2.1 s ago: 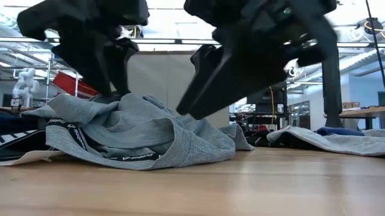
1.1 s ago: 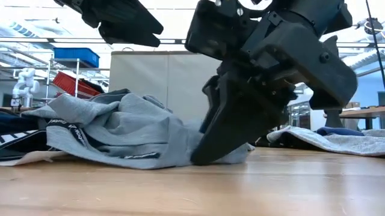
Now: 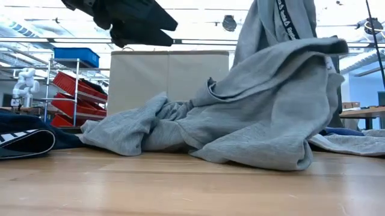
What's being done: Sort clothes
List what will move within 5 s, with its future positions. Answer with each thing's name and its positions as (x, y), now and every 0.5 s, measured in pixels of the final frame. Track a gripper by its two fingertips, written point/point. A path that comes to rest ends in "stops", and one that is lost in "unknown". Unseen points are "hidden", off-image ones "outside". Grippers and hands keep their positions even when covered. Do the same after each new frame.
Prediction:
gray t-shirt: (247, 108) (245, 107) (244, 103) (239, 96) (230, 97) (221, 99) (220, 99) (220, 99) (220, 99) (202, 89) (171, 72)
robot's left gripper: (172, 34)/(174, 18) (210, 64)/(218, 50) (221, 89)/(227, 85) (202, 9)/(202, 9) outside (108, 36)/(109, 29) (172, 68)/(170, 52) (173, 136)/(177, 140) (160, 152)/(161, 153) (169, 43)/(169, 43) outside

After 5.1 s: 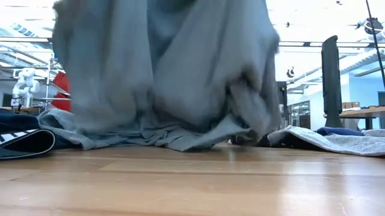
gray t-shirt: (165, 69) (194, 72) (199, 70) (208, 76) (199, 103) (197, 132) (192, 144) (195, 150) (197, 158) (191, 153) (180, 138)
robot's left gripper: outside outside outside outside outside outside (141, 21)/(141, 21) (129, 38)/(129, 36) (137, 16)/(138, 11) (140, 11)/(140, 5) (140, 12)/(140, 5)
robot's right gripper: outside outside outside outside outside (327, 53)/(327, 53) (277, 88)/(277, 88) (297, 94)/(294, 97) (348, 65)/(320, 83) (359, 172)/(325, 164) (334, 157)/(332, 157)

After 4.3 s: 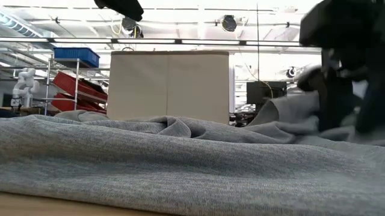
gray t-shirt: (196, 159) (184, 144) (173, 129) (162, 114) (110, 129) (141, 134) (193, 137) (245, 140) (256, 141) stops
robot's left gripper: (141, 12)/(141, 7) (140, 12)/(140, 5) (140, 12)/(140, 5) outside outside outside outside outside (112, 2)/outside (137, 35)/(138, 22) (155, 76)/(155, 59)
robot's right gripper: (356, 131)/(323, 133) (347, 178)/(328, 171) (318, 100)/(318, 101) (228, 16)/(228, 16) (136, 31)/(136, 31) (109, 133)/(110, 133) (205, 139)/(205, 138) (183, 90)/(180, 95) outside outside outside

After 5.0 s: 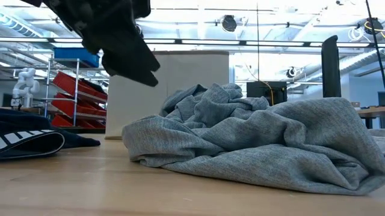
gray t-shirt: (256, 141) (256, 141) (256, 141) (269, 141) (272, 141) (269, 140) (233, 85) (196, 29) (185, 3) (170, 25) hidden
robot's left gripper: (155, 76)/(155, 59) (153, 97)/(162, 82) (174, 112)/(176, 111) (163, 166)/(164, 173) (158, 171)/(152, 180) (153, 176)/(153, 176) (187, 69)/(187, 69) outside outside outside (169, 52)/(170, 52)

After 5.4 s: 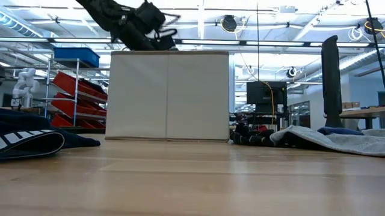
robot's left gripper: (177, 79)/(177, 79) (174, 87)/(177, 85) (167, 45)/(173, 40) (156, 6)/outside outside outside outside (28, 14)/outside (3, 72)/outside outside outside
robot's right gripper: outside outside outside outside outside outside (158, 14)/(151, 32) (146, 38)/(143, 53) (147, 39)/(144, 54) (147, 40)/(144, 55) (153, 48)/(149, 61)

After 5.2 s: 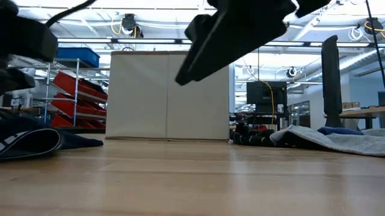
navy garment with white-patterned band: (32, 137) (82, 79) (117, 28) (127, 6) (133, 17) (136, 44) hidden hidden hidden hidden hidden
robot's left gripper: outside (55, 34)/(53, 33) outside outside outside (170, 32)/(170, 32) (147, 67)/(147, 66) (152, 71)/(155, 69) (143, 40)/(147, 35) outside outside
robot's right gripper: (191, 77)/(178, 82) (260, 56)/(238, 65) (290, 16)/(269, 32) (296, 9)/(272, 25) (291, 6)/(267, 22) (293, 7)/(268, 22) (290, 4)/(265, 19) (289, 3)/(264, 19) (298, 13)/(273, 26) outside/(290, 7) (366, 33)/(328, 45)

